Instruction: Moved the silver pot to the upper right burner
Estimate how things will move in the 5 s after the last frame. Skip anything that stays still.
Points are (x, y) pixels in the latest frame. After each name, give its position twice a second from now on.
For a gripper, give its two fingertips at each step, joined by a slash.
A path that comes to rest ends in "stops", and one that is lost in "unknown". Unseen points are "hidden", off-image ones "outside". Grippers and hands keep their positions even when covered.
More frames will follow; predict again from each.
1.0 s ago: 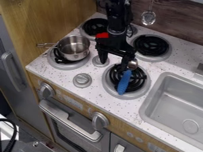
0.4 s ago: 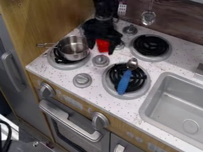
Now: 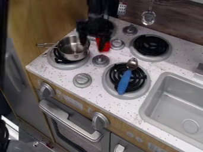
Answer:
silver pot: (73, 48) (73, 51) (73, 55) (99, 56) (132, 56) (149, 52) (157, 47) (155, 48) (148, 43) (146, 43) (146, 43)
black robot gripper: (83, 45)/(101, 52) (84, 53)/(96, 58) (84, 60)/(90, 64) (112, 65)/(116, 67) (145, 67)/(148, 70) (161, 64)/(165, 67) (168, 59)/(172, 61) (166, 59)/(169, 62) (159, 53)/(162, 56) (153, 54)/(161, 58) (144, 49)/(163, 57)

